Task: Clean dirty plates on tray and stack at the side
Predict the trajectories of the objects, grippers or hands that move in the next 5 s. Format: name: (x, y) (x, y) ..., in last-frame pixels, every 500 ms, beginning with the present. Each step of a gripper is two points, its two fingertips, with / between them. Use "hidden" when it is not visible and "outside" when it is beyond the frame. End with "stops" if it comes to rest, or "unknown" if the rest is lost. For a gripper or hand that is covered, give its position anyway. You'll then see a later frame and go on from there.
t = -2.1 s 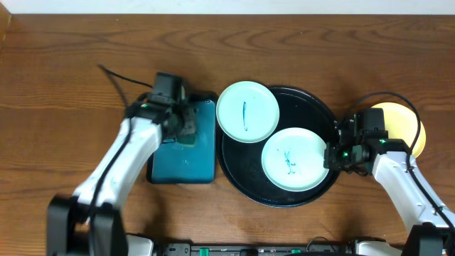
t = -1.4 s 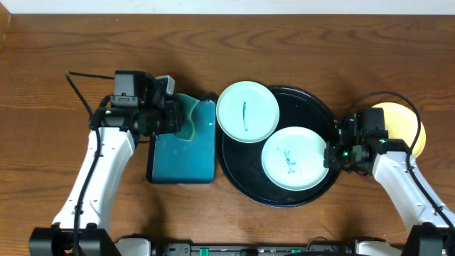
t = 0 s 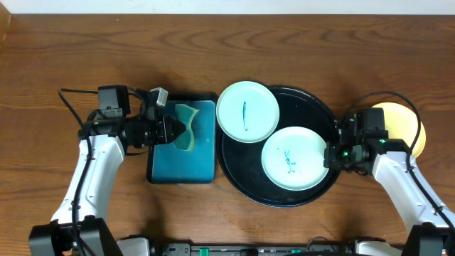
green and yellow sponge: (185, 127) (185, 127) (185, 127) (185, 127) (179, 128) (174, 129) (174, 135) (190, 143) (242, 139) (282, 167) (282, 170)
mint plate with scribble stain: (295, 159) (295, 159) (295, 159) (295, 159) (295, 159) (295, 159) (295, 159) (291, 161) (281, 170) stops
robot's left gripper: (184, 127)/(185, 127) (184, 127)/(185, 127) (184, 126)/(185, 126) (184, 126)/(185, 126) (184, 126)/(185, 126) (184, 126)/(185, 126) (174, 132)/(176, 132) (183, 136)/(185, 136) (248, 138)/(249, 138) (283, 167)/(285, 167) (266, 173)/(268, 173)
robot's right gripper: (327, 157)/(327, 157) (327, 157)/(327, 157) (327, 157)/(327, 157) (327, 157)/(327, 157) (327, 157)/(327, 157) (327, 157)/(327, 157) (327, 157)/(327, 157) (323, 158)/(323, 158) (312, 168)/(312, 168) (309, 171)/(309, 171) (308, 171)/(308, 171)

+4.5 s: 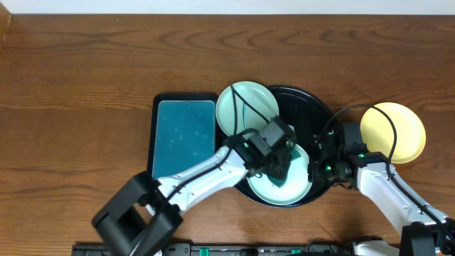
green and yellow sponge: (282, 167) (282, 170) (282, 172) (278, 174) (268, 166) (240, 144) (204, 133) (187, 140) (187, 141) stops
mint plate with scribble stain: (279, 172) (279, 172) (278, 172) (278, 172) (278, 172) (278, 170) (283, 161) (299, 141) (301, 135) (303, 130) (304, 124)
robot's left gripper: (283, 167)/(285, 167) (266, 173)/(268, 173) (275, 162)/(277, 162) (283, 180)/(285, 181) (260, 163)/(261, 163) (239, 138)/(241, 138) (193, 126)/(195, 125) (188, 136)/(190, 135) (190, 144)/(192, 143) (190, 137)/(192, 137) (190, 138)/(191, 137)
robot's right gripper: (309, 171)/(309, 171) (308, 171)/(308, 171) (308, 171)/(308, 171) (308, 171)/(308, 171) (308, 172)/(308, 172) (308, 171)/(308, 171) (310, 162)/(310, 162) (333, 141)/(333, 141) (347, 140)/(347, 140) (360, 121)/(360, 121) (333, 113)/(333, 113)

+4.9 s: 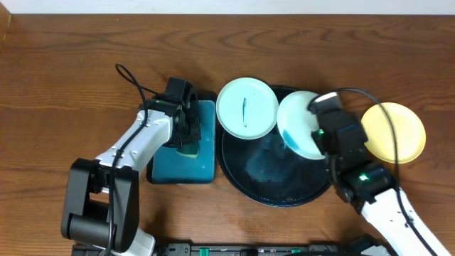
mint plate with scribble stain: (304, 125) (305, 121) (306, 116) (312, 113) (344, 116) (372, 121) (392, 131) stops
robot's right gripper: (337, 114)/(337, 114) (325, 102)/(325, 102) (324, 102)/(324, 102) (330, 104)/(330, 104) (363, 126)/(363, 126) (403, 147)/(403, 147) (412, 139)/(415, 148) (354, 108)/(362, 113) (302, 86)/(318, 84) (273, 96)/(283, 95) (276, 108)/(276, 108)

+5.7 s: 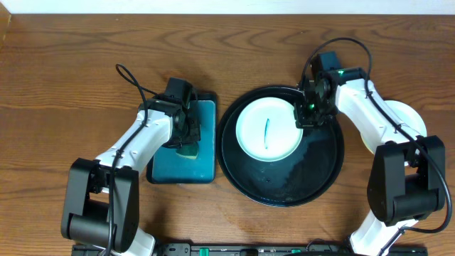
green and yellow sponge: (188, 144) (188, 144) (188, 147) (188, 148) (188, 149) (183, 134) (178, 123) (174, 117) stops
mint plate with line stain: (269, 129) (272, 144) stops
robot's left gripper: (189, 139)/(191, 139) (190, 140)/(191, 140) (189, 141)/(190, 140) (188, 135)/(189, 135) (189, 145)/(191, 144) (184, 133)/(185, 133) (183, 119)/(185, 118) (172, 117)/(173, 117) stops
robot's right gripper: (301, 126)/(301, 126) (302, 145)/(302, 145) stops

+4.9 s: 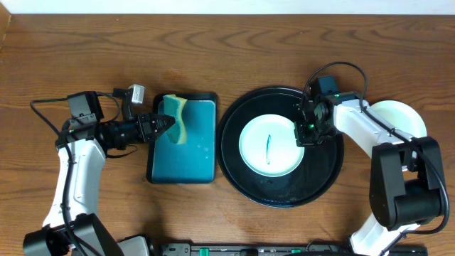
green and yellow sponge: (175, 119) (175, 119) (175, 119) (175, 119) (182, 121) (189, 122) (226, 124) (255, 152) (243, 157) (247, 145) (261, 143)
mint plate with line stain: (272, 145) (272, 145) (272, 145) (272, 145) (270, 145) (269, 146) (263, 149) (259, 152) (256, 153) stops
robot's left gripper: (173, 119)/(174, 119) (173, 119)/(174, 119) (173, 119)/(174, 119) (173, 119)/(174, 119) (181, 133)/(182, 133) (181, 139)/(182, 139) (231, 123)/(232, 123) (258, 153)/(260, 153) (242, 154)/(243, 154) (253, 138)/(254, 138) (263, 144)/(265, 144)
robot's right gripper: (301, 143)/(301, 143) (301, 143)/(301, 143) (301, 143)/(301, 143) (301, 143)/(301, 143) (301, 143)/(301, 143) (300, 143)/(300, 143) (289, 150)/(289, 150) (288, 151)/(288, 151) stops

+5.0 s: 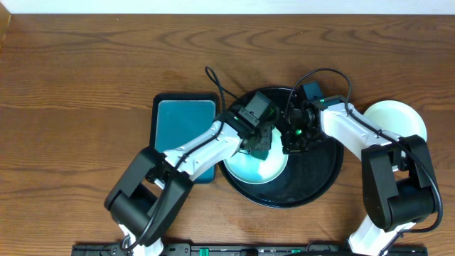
green and yellow sponge: (262, 143) (249, 149) (226, 144) (205, 130) (186, 128) (185, 130) (184, 139) stops
mint plate with line stain: (255, 153) (254, 156) (253, 155) (260, 146) (280, 126) (299, 116) (301, 105) (301, 96) stops
robot's left gripper: (263, 143)/(265, 143) (246, 152)/(248, 152) (233, 139)/(235, 139) (199, 122)/(201, 122) (186, 124)/(188, 124) (186, 128)/(187, 128) (183, 139)/(185, 139) (178, 140)/(190, 138) stops
robot's right gripper: (285, 152)/(285, 152) (284, 153)/(284, 153) (284, 152)/(284, 152) (283, 143)/(283, 143) (316, 122)/(316, 122) (333, 110)/(333, 110) (326, 94)/(326, 94) (321, 90)/(321, 90) (321, 90)/(321, 90) (323, 89)/(323, 89) (321, 94)/(321, 94)

